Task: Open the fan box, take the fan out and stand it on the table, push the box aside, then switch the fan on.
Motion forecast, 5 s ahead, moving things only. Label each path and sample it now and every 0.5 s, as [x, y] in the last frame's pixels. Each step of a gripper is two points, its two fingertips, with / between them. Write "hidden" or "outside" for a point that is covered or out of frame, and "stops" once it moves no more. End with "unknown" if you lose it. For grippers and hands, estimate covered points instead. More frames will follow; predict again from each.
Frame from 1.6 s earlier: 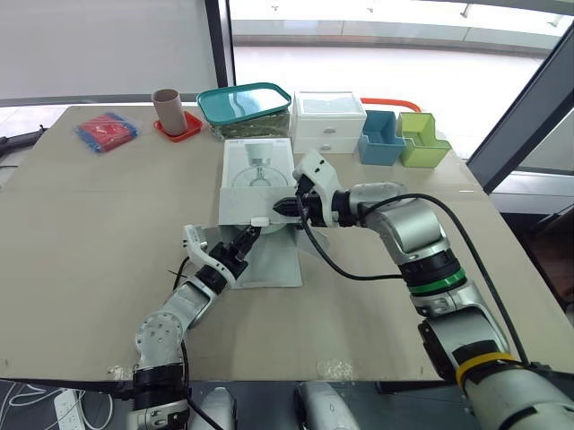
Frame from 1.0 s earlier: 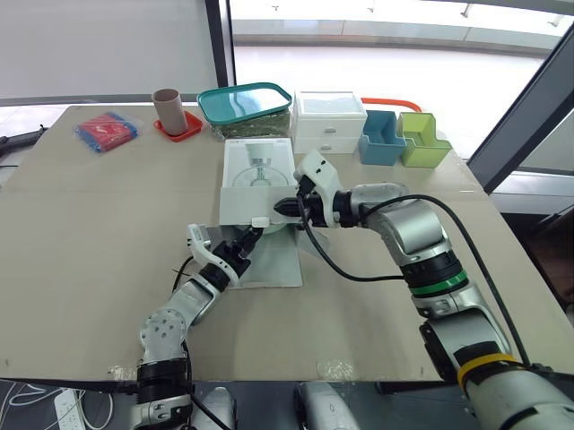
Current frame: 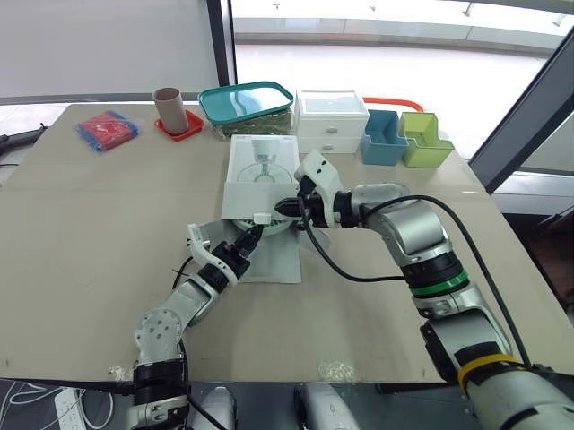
mint green desk fan: [262, 200] [259, 209] [257, 218] [256, 226] [256, 231] [257, 231] [259, 231] [260, 234] [258, 248] [255, 261] [253, 270]
left gripper: [260, 224]/[264, 227] [251, 238]/[253, 242] [244, 250]/[245, 254] [241, 258]/[242, 263] [230, 257]/[230, 262] [219, 247]/[219, 253] [227, 246]/[226, 251] [233, 249]/[232, 254] [230, 268]/[228, 274] [228, 288]/[225, 294] [215, 296]/[216, 308]

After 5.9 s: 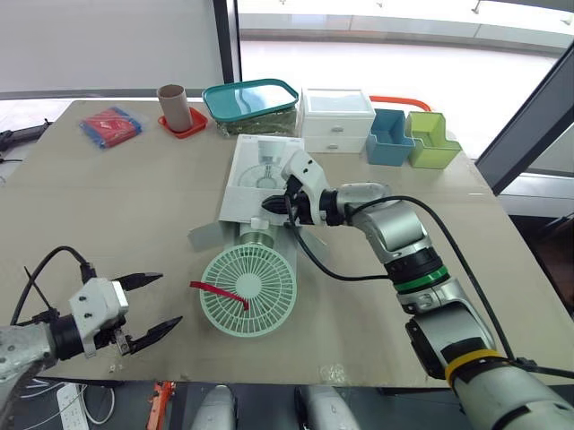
mint green desk fan: [251, 271] [252, 271] [255, 270] [257, 270] [257, 273] [259, 287] [259, 309] [255, 299] [237, 266] [198, 263] [145, 259]
white cardboard fan box: [261, 202] [262, 202] [261, 202] [260, 202] [259, 202] [259, 202] [258, 203] [255, 203] [250, 204] [246, 206] [244, 207]
left gripper: [164, 275]/[183, 316] [188, 272]/[197, 309] [211, 278]/[210, 309] [225, 281]/[220, 308] [231, 285]/[225, 306] [231, 301]/[224, 322] [227, 319]/[219, 346] [219, 303]/[216, 336] [200, 270]/[209, 307] [153, 281]/[184, 305] [87, 286]/[133, 295]
right gripper: [262, 203]/[262, 206] [259, 202]/[259, 205] [263, 201]/[263, 203] [267, 200]/[267, 202] [268, 200]/[268, 202] [268, 201]/[268, 203] [268, 202]/[268, 205] [263, 202]/[263, 205] [250, 203]/[250, 206] [233, 206]/[233, 210] [226, 208]/[226, 212]

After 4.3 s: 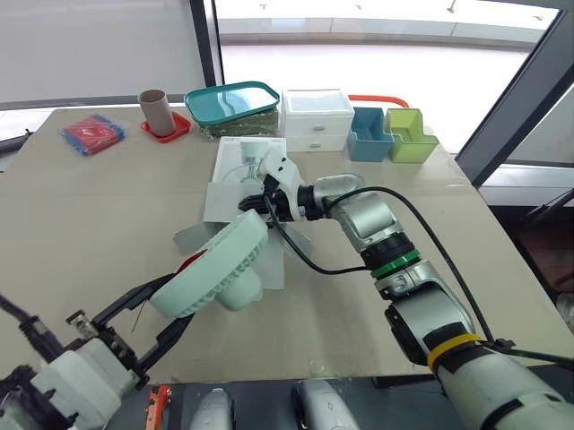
mint green desk fan: [218, 261] [168, 267] [110, 247] [64, 228] [63, 214] [63, 202] [68, 201] [74, 201] [81, 190] stops
left gripper: [180, 272]/[199, 305] [112, 295]/[161, 305] [50, 274]/[91, 280] [1, 254]/[36, 256] [5, 239]/[42, 238] [11, 226]/[50, 224] [33, 225]/[74, 221] [51, 225]/[99, 220] [40, 211]/[92, 209] [42, 212]/[94, 210] [58, 210]/[111, 208]
right gripper: [239, 204]/[239, 208] [225, 210]/[225, 213] [227, 206]/[226, 210] [230, 203]/[229, 208] [242, 204]/[241, 209] [250, 206]/[249, 210] [254, 207]/[254, 211] [256, 207]/[256, 212] [256, 206]/[255, 211] stops

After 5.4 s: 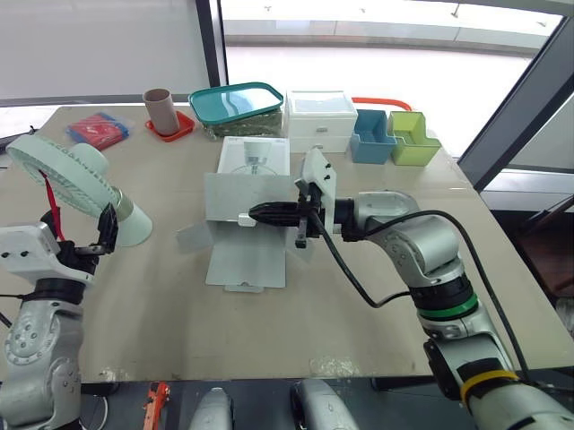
left gripper: [56, 207]/[111, 202] [53, 206]/[110, 200] [26, 201]/[82, 188] [19, 206]/[73, 190] [17, 203]/[71, 186] [14, 195]/[68, 178] [4, 179]/[59, 159] [0, 160]/[48, 138] [0, 145]/[45, 123] [0, 113]/[33, 88] [0, 64]/[11, 35]

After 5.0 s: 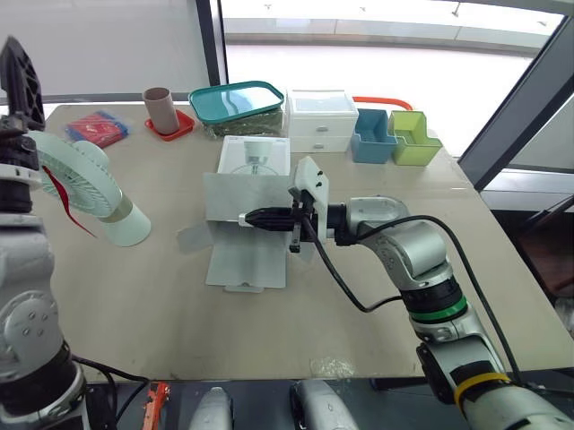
white cardboard fan box: [248, 205] [252, 204] [249, 205] [248, 205] [248, 205] [239, 212] [274, 210] [331, 214] [372, 213] stops
left gripper: [0, 64]/[11, 35] [99, 211]/[154, 215] [167, 228]/[204, 254] [179, 239]/[205, 265] [193, 241]/[217, 270] [191, 245]/[216, 275] [198, 248]/[222, 279] [204, 246]/[227, 277] [208, 243]/[229, 276] [202, 245]/[223, 277] [173, 245]/[204, 272]
right gripper: [246, 215]/[245, 219] [251, 219]/[250, 224] [285, 205]/[284, 209] [316, 213]/[290, 242] [305, 226]/[280, 250] [287, 233]/[285, 236] [323, 227]/[321, 229] [379, 231]/[378, 234] [422, 235]/[414, 241] [438, 250]/[406, 272] [377, 232]/[353, 260]

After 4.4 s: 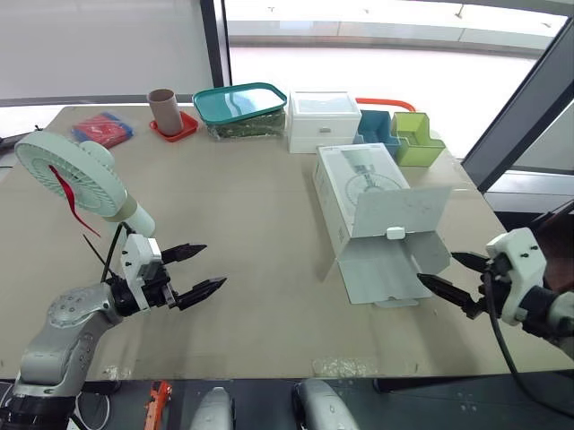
left gripper: [207, 245]/[227, 278] [179, 245]/[208, 273] [151, 244]/[189, 269] [134, 238]/[182, 258] [102, 227]/[159, 232] [88, 230]/[144, 225] [111, 220]/[162, 212] [103, 207]/[156, 195] [100, 197]/[152, 183] [93, 204]/[143, 185] [92, 196]/[129, 179]
right gripper: [450, 254]/[416, 274] [389, 236]/[363, 262] [327, 218]/[311, 250] [284, 210]/[274, 245] [274, 213]/[265, 250] [273, 213]/[265, 251] [270, 215]/[264, 253] [272, 218]/[265, 255] [272, 216]/[264, 254] [275, 218]/[266, 254] [279, 221]/[271, 258]

